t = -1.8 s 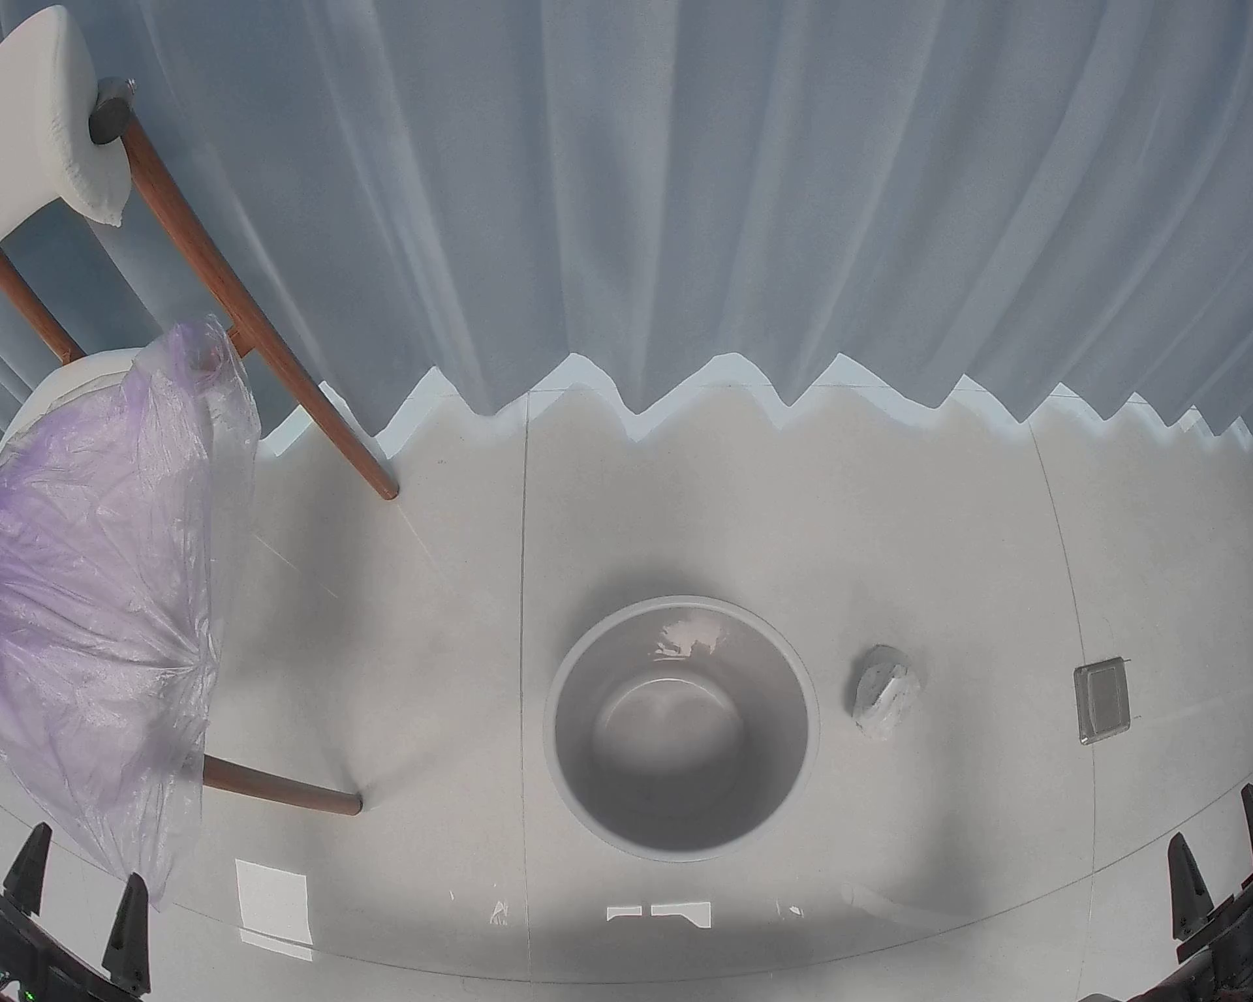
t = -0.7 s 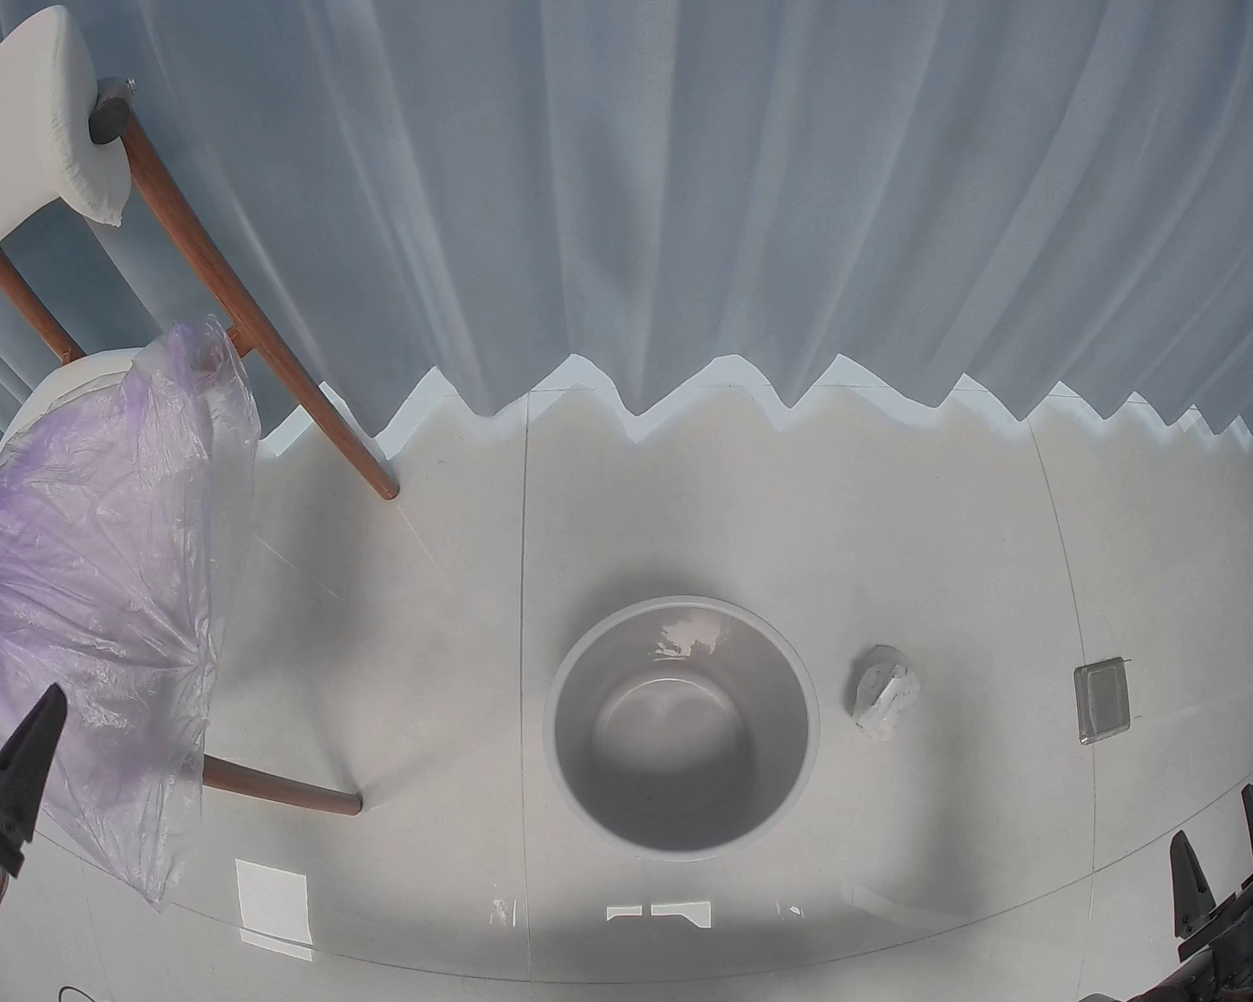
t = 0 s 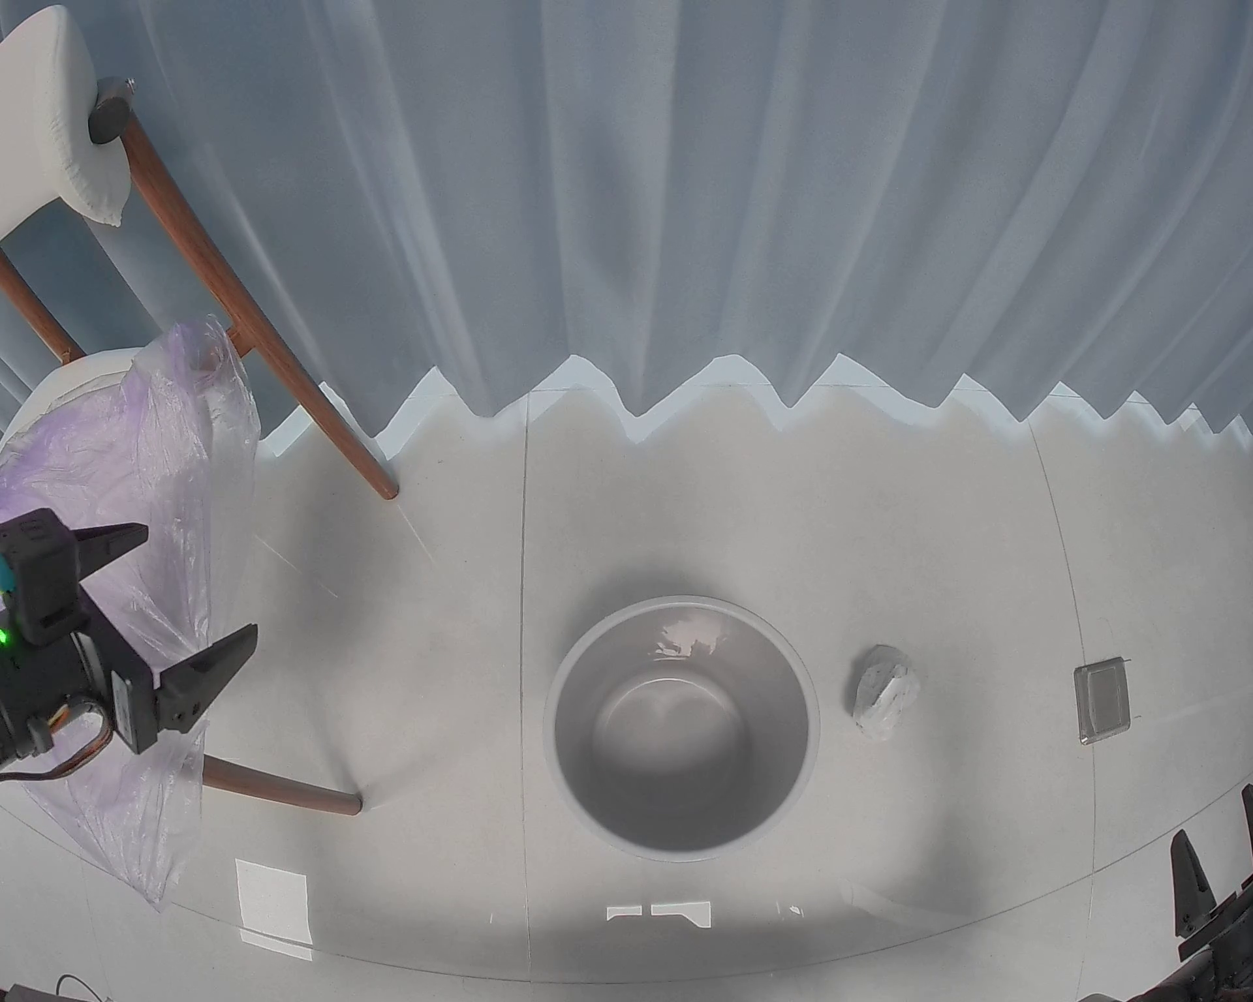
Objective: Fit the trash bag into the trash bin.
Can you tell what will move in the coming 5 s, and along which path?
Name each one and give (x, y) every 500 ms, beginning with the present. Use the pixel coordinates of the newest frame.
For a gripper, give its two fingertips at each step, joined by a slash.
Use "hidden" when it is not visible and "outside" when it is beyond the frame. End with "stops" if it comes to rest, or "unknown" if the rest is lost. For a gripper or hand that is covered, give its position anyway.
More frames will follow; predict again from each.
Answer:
translucent purple trash bag: (110, 597) (110, 597) (110, 597) (108, 597) (106, 602) (112, 607) (160, 593) (314, 611) (467, 629) (604, 621) (728, 595)
robot's left gripper: (147, 534)/(250, 631) (164, 500)/(276, 567) (183, 498)/(288, 565) (189, 524)/(225, 547) (196, 527)/(202, 529) (197, 548)/(201, 549) (210, 451)/(211, 450) (352, 542)/(352, 542) (586, 581)/(588, 583) (778, 592)/(783, 594) (735, 586)/(739, 587)

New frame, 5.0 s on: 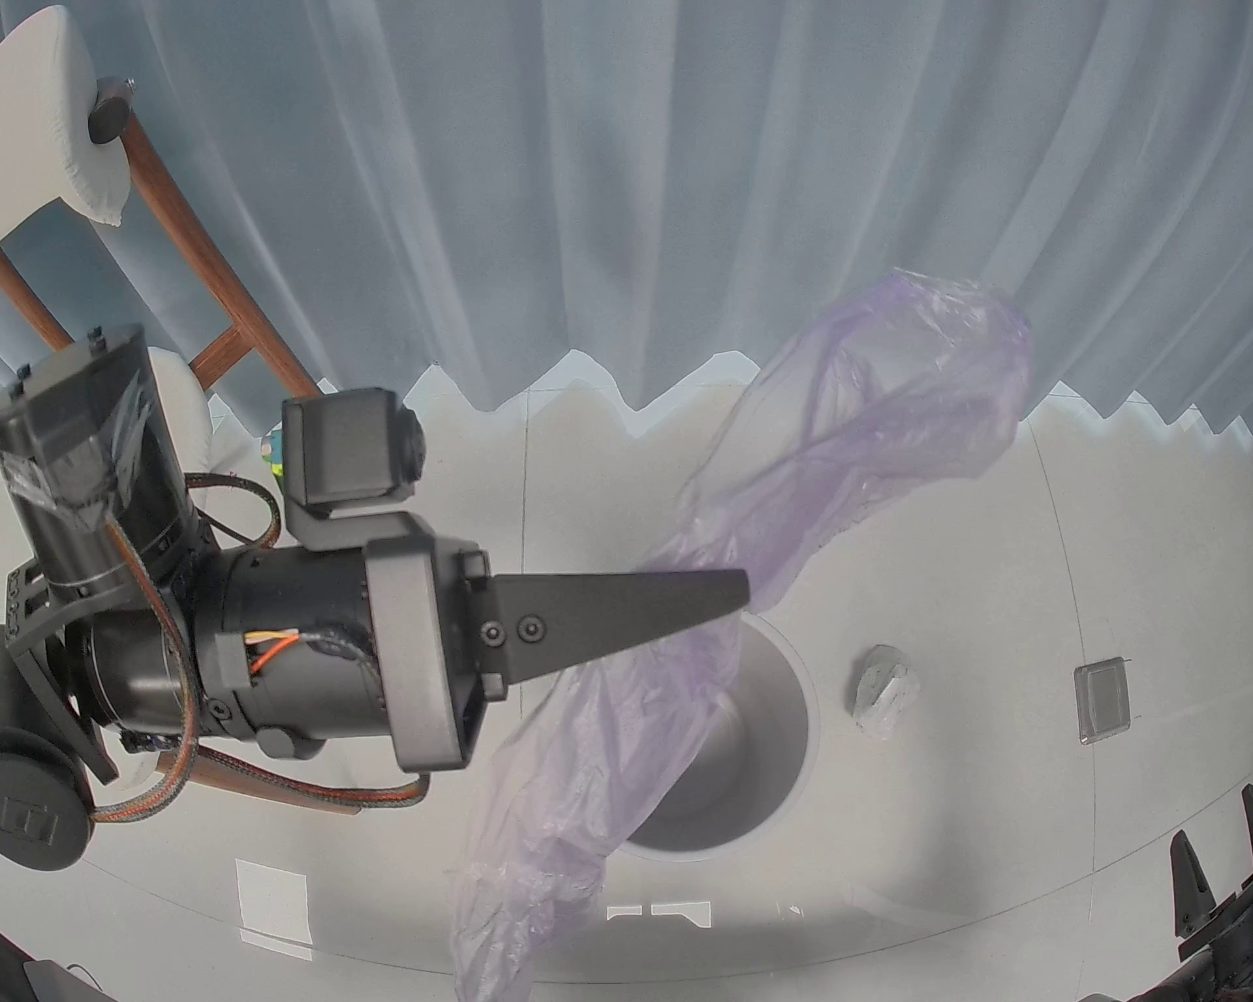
translucent purple trash bag: (728, 595) (728, 622) (727, 659) (708, 673) (697, 676) (704, 702) (712, 720) (721, 725) (735, 732) (744, 742) (748, 745)
robot's left gripper: (735, 586)/(739, 587) (704, 652)/(708, 655) (727, 726)/(731, 731) (707, 638)/(710, 641) (710, 622)/(714, 624) (691, 686)/(695, 688) (708, 708)/(711, 711) (720, 672)/(725, 673) (739, 684)/(744, 687) (751, 703)/(756, 706) (752, 712)/(757, 716)
robot's right gripper: (1181, 836)/(1245, 795) (1181, 836)/(1245, 795) (1181, 836)/(1245, 795) (1181, 837)/(1245, 795) (1181, 837)/(1245, 795) (1181, 837)/(1245, 795) (1179, 839)/(1245, 795) (1189, 830)/(1249, 790) (1213, 677)/(1234, 685) (999, 715)/(1048, 744) (865, 621)/(964, 673)

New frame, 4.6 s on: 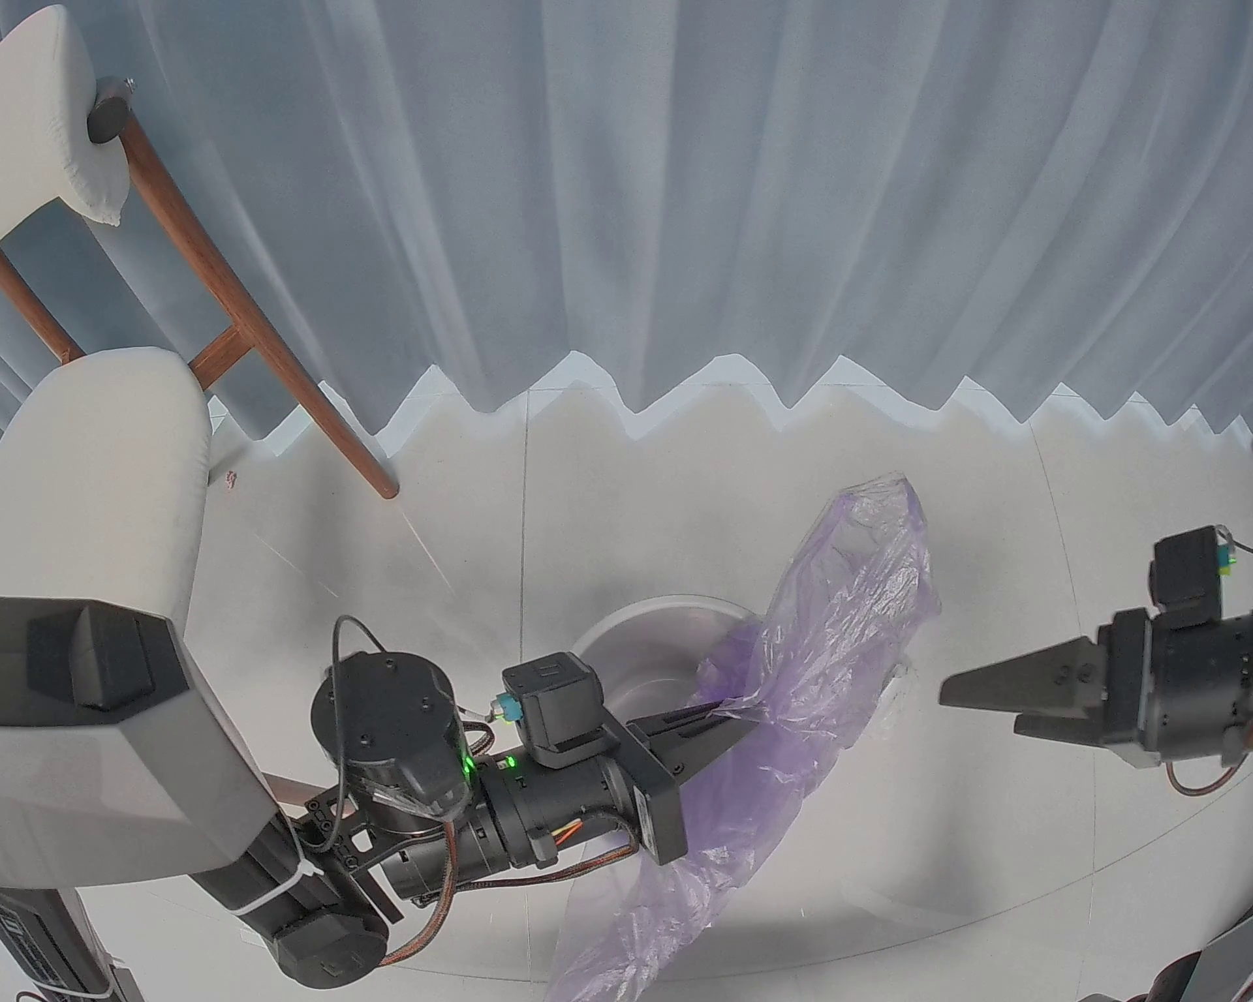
translucent purple trash bag: (746, 744) (749, 746) (752, 748) (757, 751) (761, 752) (767, 725) (774, 715) (777, 725) (779, 726) (756, 715) (700, 683)
robot's left gripper: (751, 705)/(756, 708) (753, 714)/(758, 717) (756, 715)/(760, 719) (755, 706)/(760, 709) (773, 711)/(778, 715) (654, 666)/(759, 691) (591, 717)/(687, 739) (611, 730)/(709, 751) (656, 758)/(750, 789) (702, 747)/(707, 748) (629, 622)/(633, 621)
robot's right gripper: (953, 698)/(1025, 731) (850, 604)/(952, 663) (851, 584)/(956, 646) (892, 618)/(993, 671) (927, 675)/(933, 677) (925, 596)/(930, 598) (945, 584)/(950, 586) (964, 596)/(969, 598) (967, 606)/(971, 608) (934, 556)/(938, 558) (829, 488)/(834, 491)

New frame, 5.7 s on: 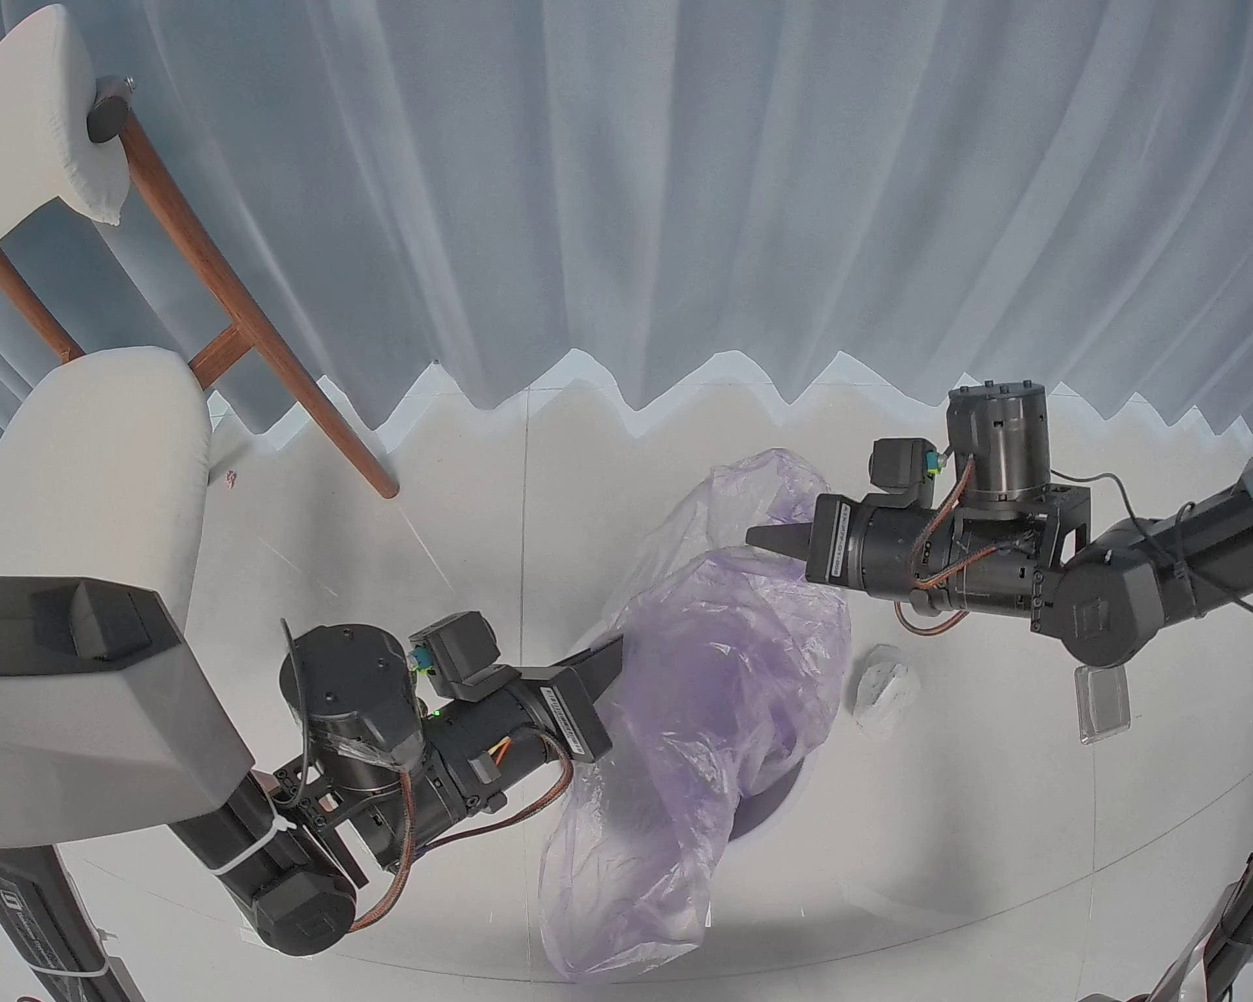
translucent purple trash bag: (697, 708) (713, 722) (740, 732) (746, 723) (759, 706) (739, 697) (669, 687) (619, 690) (652, 705) (710, 703) (717, 688)
robot's left gripper: (628, 640)/(633, 640) (646, 651)/(651, 651) (669, 660)/(674, 660) (674, 662)/(679, 662) (686, 671)/(691, 671) (686, 673)/(690, 673) (543, 629)/(547, 629) (477, 709)/(482, 710) (516, 748)/(521, 750) (545, 775)/(550, 777) (534, 771)/(538, 772)
robot's right gripper: (755, 542)/(761, 544) (762, 541)/(837, 582) (815, 660)/(900, 634) (773, 811)/(864, 727) (809, 700)/(908, 658) (840, 677)/(852, 673) (770, 639)/(776, 639) (653, 633)/(660, 633) (790, 625)/(796, 626) (885, 645)/(889, 646) (912, 633)/(917, 635)

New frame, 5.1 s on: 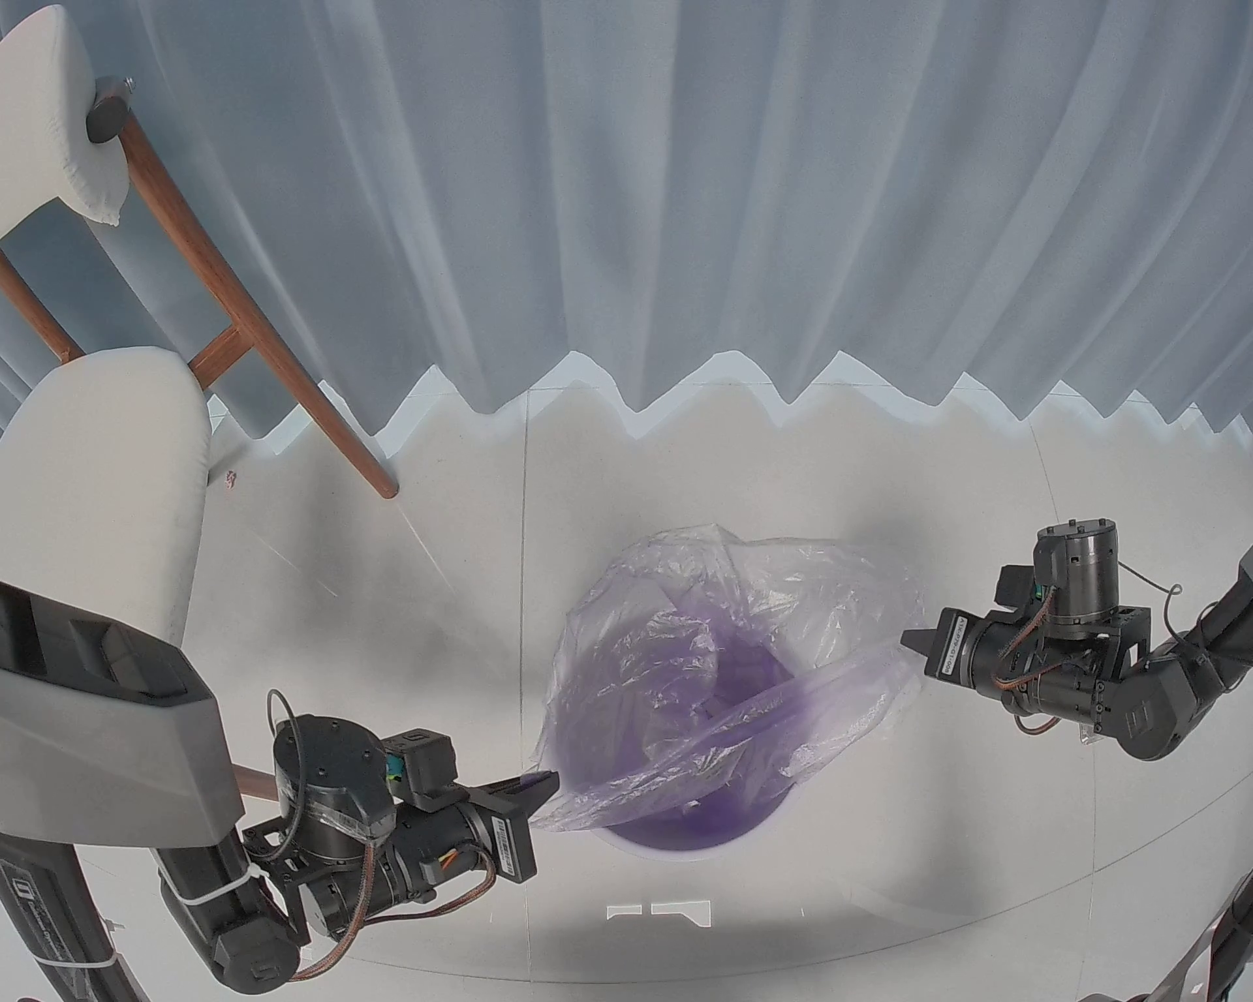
translucent purple trash bag: (718, 685) (717, 701) (714, 707) (709, 707) (716, 701) (726, 698) (716, 710) (711, 701) (695, 677) (689, 686) (682, 694)
robot's left gripper: (549, 778)/(553, 779) (580, 807)/(585, 809) (596, 826)/(601, 828) (597, 826)/(601, 828) (583, 804)/(588, 806) (531, 810)/(567, 824) (520, 668)/(618, 690) (583, 663)/(676, 692) (588, 613)/(592, 612) (560, 597)/(563, 594) (561, 627)/(563, 625)
robot's right gripper: (907, 640)/(924, 645) (899, 587)/(958, 598) (844, 597)/(893, 533) (779, 649)/(814, 588) (822, 554)/(825, 552) (826, 553)/(830, 552) (815, 569)/(819, 567) (806, 582)/(810, 580) (801, 555)/(805, 555) (805, 569)/(808, 571) (805, 588)/(808, 590)

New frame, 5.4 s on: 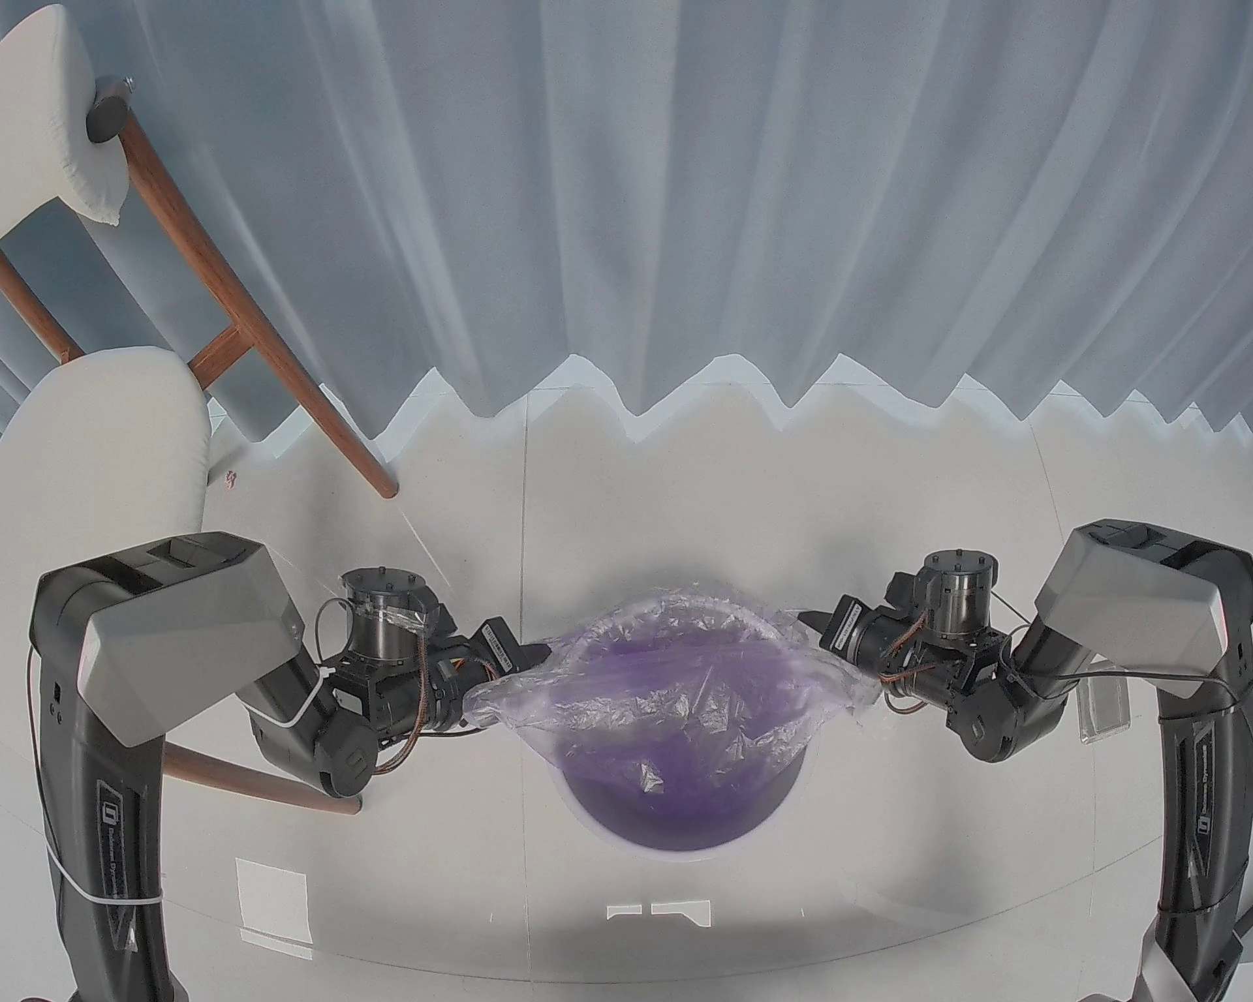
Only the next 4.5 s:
translucent purple trash bag: (677, 701) (677, 701) (677, 701) (677, 701) (683, 708) (692, 722) (695, 739) (693, 739) (687, 728) (687, 728)
robot's left gripper: (545, 652)/(548, 650) (515, 684)/(558, 632) (457, 699)/(479, 624) (487, 725)/(505, 643) (542, 678)/(547, 663) (538, 761)/(540, 759) (531, 827)/(534, 826) (537, 830)/(544, 828) (499, 857)/(565, 850) (498, 869)/(565, 869)
robot's right gripper: (805, 618)/(808, 620) (793, 619)/(835, 651) (853, 632)/(888, 691) (849, 648)/(879, 718) (807, 651)/(827, 691) (837, 757)/(840, 759) (846, 817)/(849, 818) (806, 783)/(859, 802) (783, 836)/(829, 875) (729, 827)/(778, 875)

